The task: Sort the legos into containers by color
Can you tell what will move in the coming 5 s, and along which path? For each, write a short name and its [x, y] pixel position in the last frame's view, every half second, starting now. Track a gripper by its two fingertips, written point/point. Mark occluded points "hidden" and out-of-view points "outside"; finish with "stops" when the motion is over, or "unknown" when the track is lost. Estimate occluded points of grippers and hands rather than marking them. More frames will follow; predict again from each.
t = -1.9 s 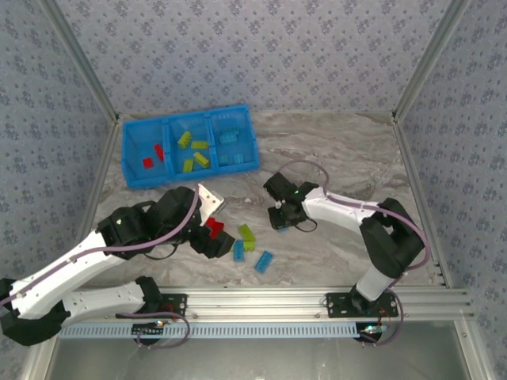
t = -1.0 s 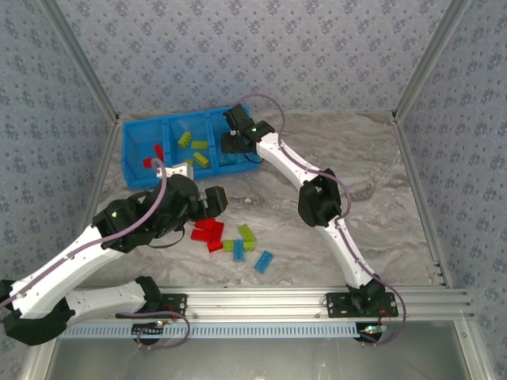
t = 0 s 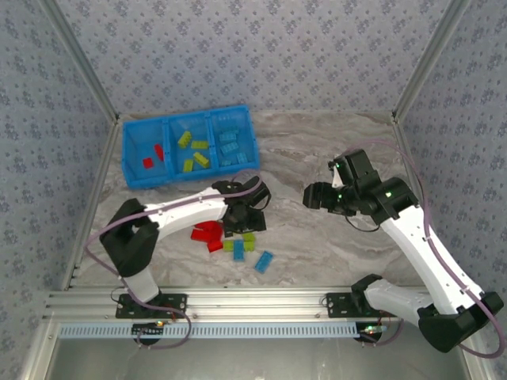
long green lego brick: [246, 233] [246, 233] [244, 229] hidden hidden hidden hidden hidden hidden [186, 165] [186, 165]
blue lego brick: [264, 261] [264, 261] [264, 261] [264, 261] [264, 261] [264, 261] [264, 262] [269, 260] [285, 250] [284, 243] hidden
robot's left gripper: [237, 233]/[258, 228] [239, 236]/[256, 232] [240, 229]/[247, 228] [196, 149]/[204, 146] [190, 141]/[202, 137] [193, 162]/[209, 162] [183, 191]/[204, 197] [186, 192]/[206, 197] [187, 193]/[207, 199] [186, 197]/[207, 202] [181, 207]/[201, 209]
robot's right gripper: [307, 199]/[328, 203] [311, 199]/[332, 204] [300, 213]/[320, 217] [298, 208]/[317, 214] [303, 203]/[322, 209] [274, 228]/[298, 230] [251, 265]/[278, 255] [258, 263]/[279, 254] [283, 254]/[298, 250] [280, 246]/[286, 245] [276, 217]/[282, 216]

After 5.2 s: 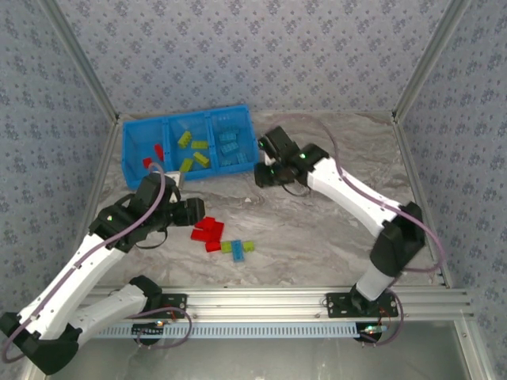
small green lego brick: [249, 246] [249, 246] [249, 246] hidden hidden hidden hidden hidden hidden [189, 151] [189, 151]
robot's left gripper: [179, 208]/[200, 206] [186, 216]/[207, 211] [199, 231]/[220, 228] [242, 238]/[260, 248] [247, 239]/[252, 252] [251, 247]/[253, 251] [235, 185]/[239, 188] [182, 134]/[190, 132] [177, 145]/[191, 142] [162, 217]/[184, 211] [161, 220]/[187, 214]
robot's right gripper: [260, 179]/[266, 179] [227, 145]/[239, 144] [239, 135]/[253, 135] [307, 200]/[329, 200] [318, 204]/[342, 205] [319, 208]/[344, 209] [306, 201]/[328, 205] [303, 196]/[325, 201] [279, 217]/[303, 217] [232, 255]/[256, 237] [233, 256]/[248, 244]

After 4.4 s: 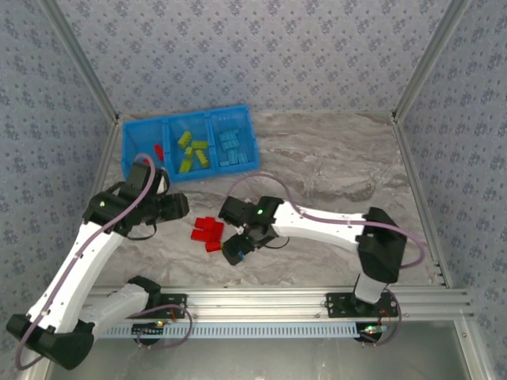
blue lego brick: [238, 251] hidden hidden hidden [229, 152] stops
robot's left gripper: [164, 209]/[183, 205] [161, 220]/[186, 214] [179, 221]/[204, 218] [193, 209]/[216, 206] [187, 214]/[212, 210] [222, 226]/[239, 239] [220, 240]/[231, 256] [224, 241]/[231, 254] [227, 243]/[231, 250] [208, 170]/[217, 171] [182, 143]/[195, 139]
robot's right gripper: [234, 255]/[259, 239] [229, 258]/[247, 244] [258, 240]/[264, 237] [234, 143]/[241, 142] [225, 129]/[240, 128] [280, 156]/[300, 157] [309, 185]/[332, 187] [308, 186]/[331, 188] [304, 190]/[326, 192] [270, 196]/[287, 195] [267, 193]/[285, 193]

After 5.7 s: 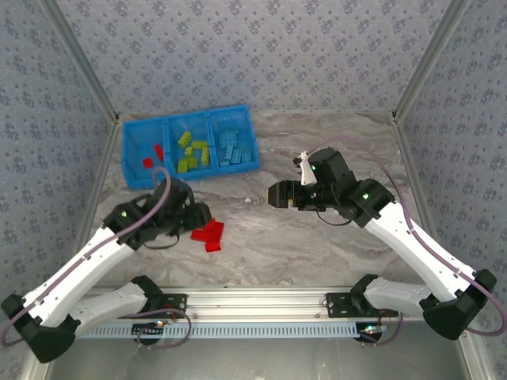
red lego brick: [213, 246] hidden hidden hidden hidden [153, 167] hidden [142, 174] stops
long red lego brick: [201, 235] hidden hidden hidden [201, 235] [201, 235] [201, 235] [201, 235] hidden [202, 254] [198, 256]
robot's left gripper: [190, 221]/[207, 214] [200, 247]/[226, 239] [205, 251]/[222, 247] [207, 235]/[220, 232] [161, 169]/[172, 162] [140, 160]/[155, 149] [174, 185]/[190, 175] [184, 242]/[203, 237] [188, 244]/[209, 242] [190, 241]/[210, 240] [186, 257]/[208, 253]

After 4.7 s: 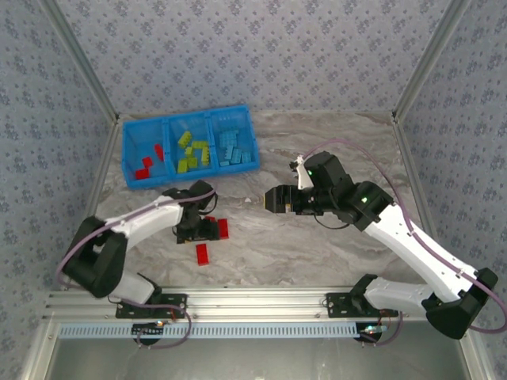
long red lego brick: [202, 254] [195, 257] [199, 236] [167, 182] [158, 165] [161, 168] stops
long red lego brick: [223, 229] [223, 229] [223, 229] [223, 229] [223, 229] [223, 229] [223, 229] hidden hidden hidden [151, 164]
robot's left gripper: [191, 241]/[213, 239] [188, 262]/[203, 260] [195, 240]/[203, 238] [156, 164]/[162, 160] [146, 162]/[157, 156] [188, 192]/[200, 188] [216, 235]/[231, 232] [222, 236]/[231, 235] [222, 208]/[230, 206] [153, 171]/[160, 165] [143, 160]/[153, 152]
robot's right gripper: [266, 202]/[286, 203] [264, 203]/[284, 205] [252, 213]/[273, 210] [256, 206]/[278, 202] [269, 199]/[292, 197] [259, 196]/[283, 194] [264, 199]/[289, 200] [270, 197]/[295, 198] [274, 209]/[298, 210] stops

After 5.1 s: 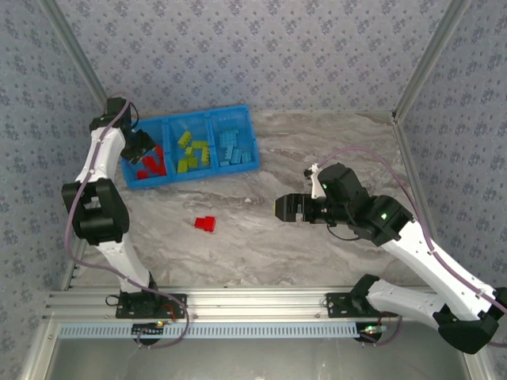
red lego brick: [209, 224] [209, 224] hidden hidden hidden hidden hidden [152, 148] [157, 151] stops
robot's left gripper: [142, 157]/[151, 149] [183, 197]/[195, 191] [201, 226]/[215, 226] [206, 224]/[216, 225] [215, 222]/[226, 223] [207, 196]/[216, 195] [144, 163]/[151, 158] [135, 125]/[147, 116] [164, 184]/[180, 177] [183, 226]/[204, 224] [192, 225]/[206, 226]
robot's right gripper: [277, 207]/[301, 208] [272, 207]/[295, 208] [269, 207]/[292, 208] [274, 206]/[297, 208] [274, 207]/[297, 208] [274, 215]/[298, 215] [273, 213]/[297, 214] [278, 212]/[303, 213] [266, 210]/[290, 210] [265, 208]/[292, 208] [274, 209]/[301, 210]

